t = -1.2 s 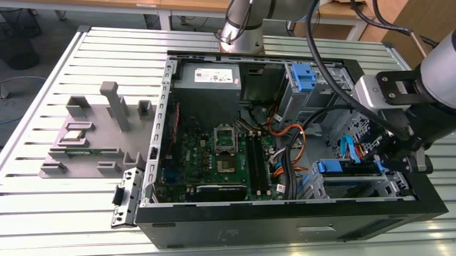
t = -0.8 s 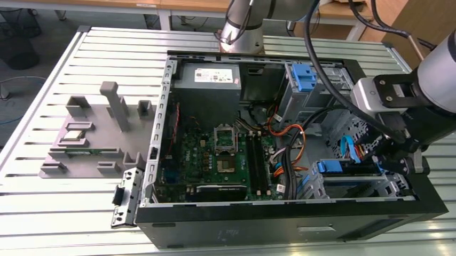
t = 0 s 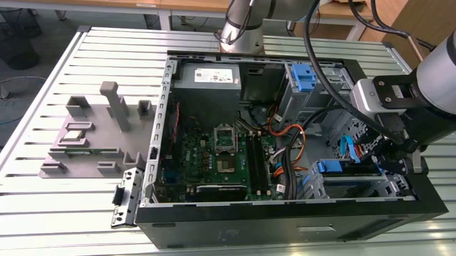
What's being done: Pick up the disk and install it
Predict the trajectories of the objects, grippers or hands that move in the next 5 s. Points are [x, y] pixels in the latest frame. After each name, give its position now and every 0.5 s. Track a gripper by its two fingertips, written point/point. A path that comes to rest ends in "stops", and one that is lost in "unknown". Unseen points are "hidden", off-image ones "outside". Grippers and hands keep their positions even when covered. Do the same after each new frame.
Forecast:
gripper: [365, 143]/[370, 158] [365, 143]/[370, 158] [365, 143]/[370, 158] [367, 140]/[372, 156] [371, 136]/[376, 152] [374, 133]/[379, 149] [374, 133]/[379, 149] [374, 133]/[379, 149] [376, 138]/[377, 143] [377, 141]/[377, 141] [378, 144]/[378, 144]

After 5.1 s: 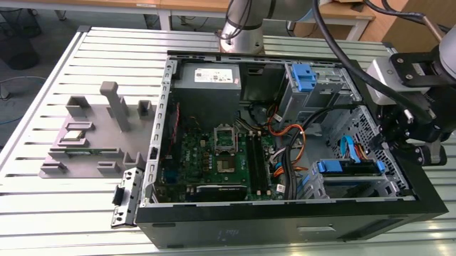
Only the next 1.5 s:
gripper: [378, 146]/[379, 146] [381, 155]/[381, 155] stops

